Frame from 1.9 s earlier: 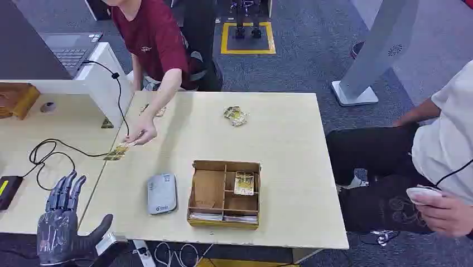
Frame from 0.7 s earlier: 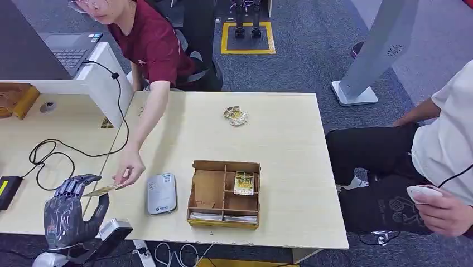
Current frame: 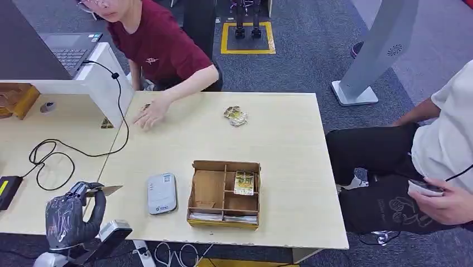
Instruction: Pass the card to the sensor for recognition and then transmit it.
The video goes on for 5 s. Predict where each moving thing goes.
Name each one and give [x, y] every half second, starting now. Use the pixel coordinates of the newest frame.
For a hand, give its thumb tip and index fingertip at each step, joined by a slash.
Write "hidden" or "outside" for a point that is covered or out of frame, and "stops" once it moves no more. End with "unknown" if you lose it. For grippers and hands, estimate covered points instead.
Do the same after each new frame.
yellow patterned card: [103, 191] [130, 198] [136, 197] [150, 195] [152, 196] [154, 197] [157, 197] [161, 194] [166, 192] [170, 184] [171, 184]
yellow patterned card: hidden [153, 111] [154, 112] [171, 122] hidden hidden hidden hidden [208, 221] stops
light gray card reader: [161, 193] [161, 193] [161, 193] [161, 193] [161, 193] [161, 193] [162, 192] [165, 187] [167, 183] [169, 176] [170, 176]
white handheld controller: [426, 188] [399, 184] [371, 169] [361, 164] [354, 160] [348, 157] [343, 155] [341, 156] [339, 157] [343, 153] [347, 147]
left robot hand: [100, 191]/[103, 185] [121, 199]/[123, 191] [132, 198]/[126, 190] [146, 196]/[145, 188] [149, 196]/[147, 188] [152, 197]/[149, 188] [155, 196]/[152, 187] [158, 193]/[156, 185] [162, 190]/[160, 182] [166, 184]/[164, 175] [168, 184]/[166, 175]
right hand of person in red (as seen): [138, 118]/[134, 122] [148, 113]/[144, 120] [157, 113]/[158, 120] [171, 117]/[175, 122] [182, 155]/[186, 161] [193, 193]/[197, 199] [193, 181]/[197, 186] [178, 94]/[180, 93] [162, 7]/[163, 0] [140, 76]/[138, 81] [160, 148]/[165, 156]
hand of person in white: [424, 178]/[409, 193] [400, 176]/[383, 189] [372, 160]/[357, 172] [361, 156]/[347, 167] [355, 153]/[341, 164] [348, 149]/[335, 161] [344, 148]/[332, 159] [341, 149]/[331, 161] [339, 150]/[330, 163] [344, 146]/[332, 156] [348, 140]/[336, 150]

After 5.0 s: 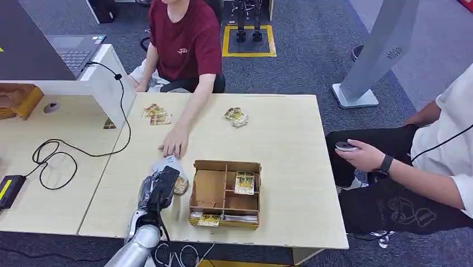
yellow patterned card: [171, 184] [174, 181] [170, 167] [139, 137] [125, 128] [121, 121] [120, 116] [128, 116] [146, 114] [154, 114] [155, 114]
light gray card reader: [170, 176] [174, 178] [176, 182] [175, 186] stops
white handheld controller: [347, 147] [379, 130] [403, 117] [385, 119] [358, 118] [354, 124] [388, 136] [443, 146] [462, 149] hidden hidden
left robot hand: [168, 184]/[166, 175] [170, 180]/[165, 172] [166, 167]/[159, 159] [132, 139]/[125, 129] [117, 129]/[111, 120] [118, 122]/[111, 112] [120, 118]/[113, 108] [118, 126]/[103, 109] [114, 146]/[78, 111] [124, 177]/[92, 135] [145, 217]/[133, 174]
right hand of person in red (as seen): [160, 148]/[165, 156] [164, 151]/[170, 159] [166, 151]/[173, 161] [162, 150]/[167, 156] [148, 119]/[144, 125] [138, 111]/[133, 116] [133, 110]/[129, 116] [139, 112]/[135, 118] [154, 114]/[151, 121] [160, 123]/[159, 130] [160, 136]/[162, 143]
hand of person in white: [348, 140]/[336, 150] [381, 122]/[364, 130] [405, 108]/[387, 116] [386, 110]/[369, 118] [357, 110]/[342, 118] [353, 115]/[338, 124] [394, 128]/[370, 135] [455, 144]/[426, 146] [467, 145]/[450, 148] [464, 146]/[452, 148] [452, 145]/[440, 146]

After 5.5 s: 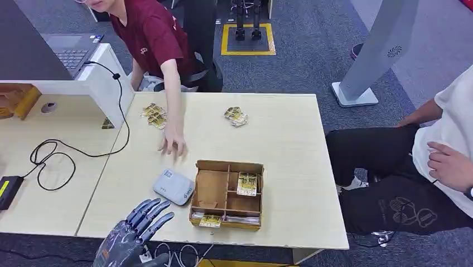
light gray card reader: [174, 187] [169, 192] [160, 194] [155, 195] stops
white handheld controller: hidden [412, 144] [405, 142] [396, 137] [393, 135] stops
left robot hand: [166, 257]/[173, 214] [172, 264]/[179, 220] [184, 260]/[192, 218] [197, 246]/[204, 206] [207, 235]/[212, 194] [211, 233]/[217, 192] [212, 235]/[219, 194] [213, 234]/[219, 196] [213, 232]/[219, 200] [213, 229]/[219, 205] [213, 223]/[219, 218]
right hand of person in red (as seen): [160, 150]/[165, 156] [162, 170]/[165, 176] [164, 174]/[170, 183] [159, 153]/[169, 168] [158, 130]/[164, 147] [158, 115]/[157, 131] [154, 103]/[151, 117] [150, 97]/[146, 111] stops
left hand of person in red (as seen): outside outside outside outside [151, 14]/[140, 7] [154, 8]/[146, 3] [158, 3]/[151, 0] [159, 5]/[152, 0] stops
hand of person in white: [439, 145]/[428, 144] [422, 141]/[409, 141] [408, 138]/[395, 139] [400, 135]/[386, 135] [396, 133]/[382, 133] [396, 133]/[382, 132] [395, 134]/[381, 133] [393, 135]/[379, 136] [394, 137]/[379, 137] stops

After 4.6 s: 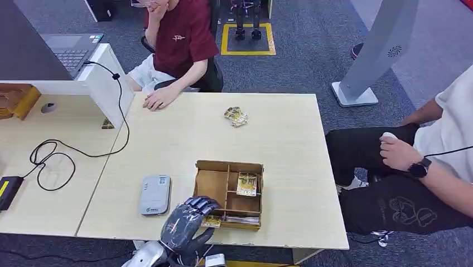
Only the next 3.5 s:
yellow patterned card: [211, 221] hidden [209, 208] [201, 173] [184, 141] [167, 122] [171, 118] [154, 105]
white handheld controller: [389, 139] [393, 134] [402, 117] [398, 105] [363, 107] [359, 114] [356, 139] [426, 252]
left robot hand: [213, 229]/[219, 206] [213, 222]/[218, 217] [211, 212]/[214, 205] [201, 175]/[205, 168] [185, 141]/[187, 133] [168, 121]/[169, 113] [168, 128]/[168, 102] [106, 129]/[86, 89]
right hand of person in red (as seen): [147, 98]/[143, 107] [148, 99]/[145, 107] [148, 97]/[144, 105] [156, 96]/[154, 107] [175, 111]/[176, 120] [174, 118]/[174, 131] [180, 118]/[173, 126] [158, 99]/[157, 105]
left hand of person in red (as seen): [166, 7]/[154, 1] [162, 7]/[152, 2] [160, 21]/[150, 17] [150, 77]/[144, 80] [143, 87]/[136, 91] stops
hand of person in white: [394, 138]/[380, 139] [397, 133]/[384, 134] [406, 117]/[391, 117] [404, 105]/[387, 105] [370, 105]/[354, 108] [367, 112]/[350, 115] [364, 137]/[345, 139] [410, 236]/[421, 260]

